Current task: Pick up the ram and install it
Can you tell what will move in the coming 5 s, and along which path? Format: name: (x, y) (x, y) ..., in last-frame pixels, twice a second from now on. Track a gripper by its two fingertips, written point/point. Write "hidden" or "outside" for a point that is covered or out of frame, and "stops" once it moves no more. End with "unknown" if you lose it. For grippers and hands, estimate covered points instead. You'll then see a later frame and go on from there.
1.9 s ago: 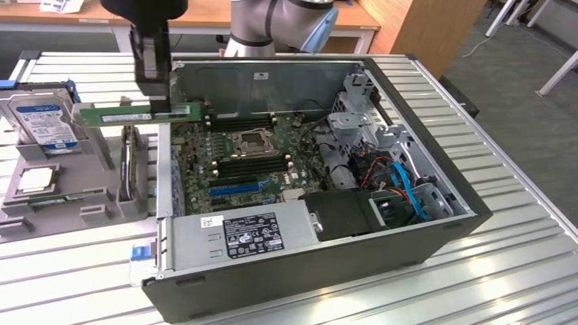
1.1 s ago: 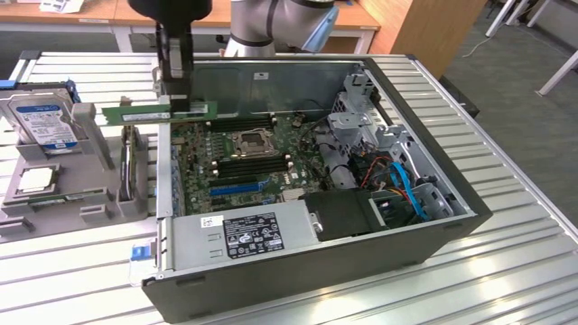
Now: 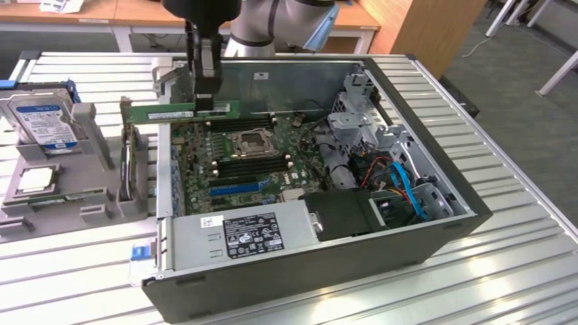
green RAM stick: (184, 112) (195, 112) (204, 111) (213, 111) (221, 110) (231, 110) (240, 109) (249, 109) (256, 109) stops
robot gripper: (204, 110)/(204, 106) (214, 110)/(214, 106) (224, 110)/(224, 105) (234, 109)/(233, 104) (244, 108)/(243, 104) (254, 108)/(252, 104) (263, 107)/(261, 103) (272, 107)/(270, 102) (279, 107)/(277, 102) stops

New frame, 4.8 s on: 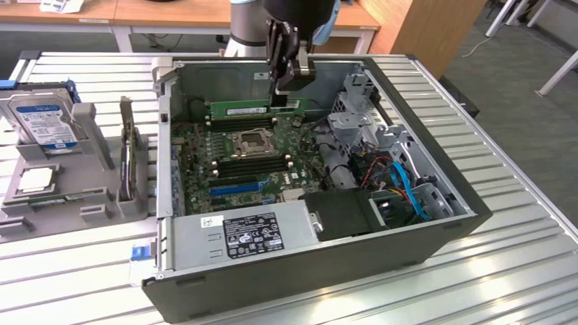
green RAM stick: (257, 108) (257, 106) (256, 104) (255, 100) (255, 97) (254, 94) (254, 92) (253, 91) (253, 90) (253, 94) (253, 97)
robot gripper: (280, 106)/(278, 101) (279, 103)/(277, 99) (278, 101)/(276, 96) (276, 98)/(274, 93) (275, 95)/(273, 90) (274, 92)/(272, 87) (273, 89)/(271, 85) (272, 88)/(270, 84) (272, 88)/(270, 83) (271, 91)/(269, 86) (271, 94)/(269, 89)

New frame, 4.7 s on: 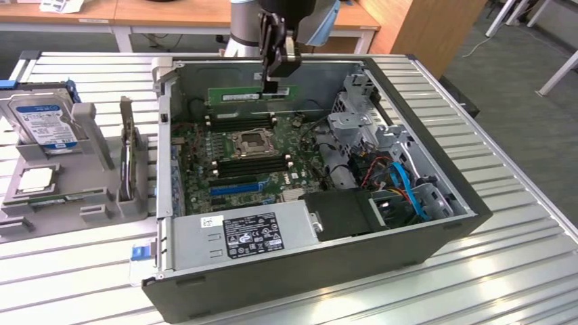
green RAM stick: (253, 95) (253, 98) (253, 100) (253, 102) (254, 102) (257, 103) (260, 103) (261, 104) (261, 106) stops
robot gripper: (271, 92)/(269, 88) (270, 95)/(268, 91) (270, 98)/(268, 93) (270, 100)/(268, 96) (272, 100)/(270, 96) (275, 100)/(273, 96) (278, 101)/(276, 96) (279, 102)/(277, 98) (279, 104)/(277, 99) stops

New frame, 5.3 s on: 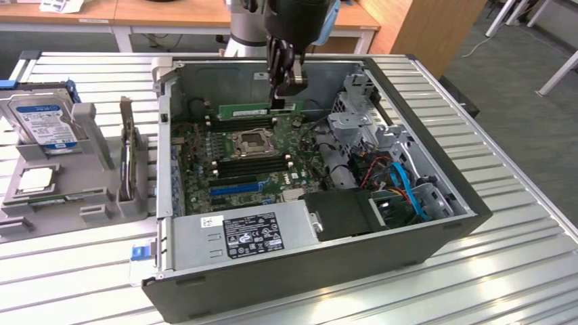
green RAM stick: (260, 111) (260, 114) (260, 115) (260, 116) (260, 116) (260, 116) (260, 117) (260, 118) stops
robot gripper: (278, 108)/(276, 104) (277, 111)/(275, 107) (277, 113)/(275, 108) (277, 114)/(275, 109) (277, 114)/(275, 110) (277, 114)/(275, 110) (277, 115)/(275, 110) (277, 116)/(275, 112) stops

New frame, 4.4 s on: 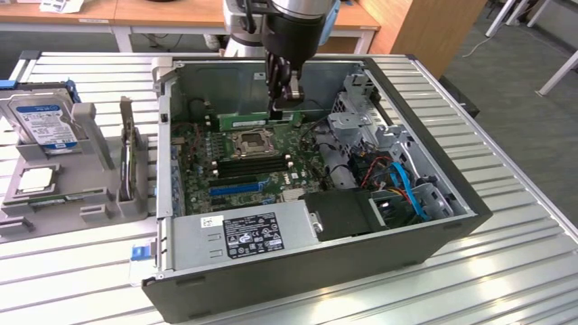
green RAM stick: (259, 121) (259, 122) (259, 124) (258, 125) (258, 127) (258, 128) (257, 130) stops
robot gripper: (276, 119)/(275, 115) (276, 121)/(274, 116) (276, 122)/(274, 118) (276, 124)/(274, 119) (275, 125)/(274, 121) (275, 127)/(274, 122) (275, 128)/(274, 123) stops

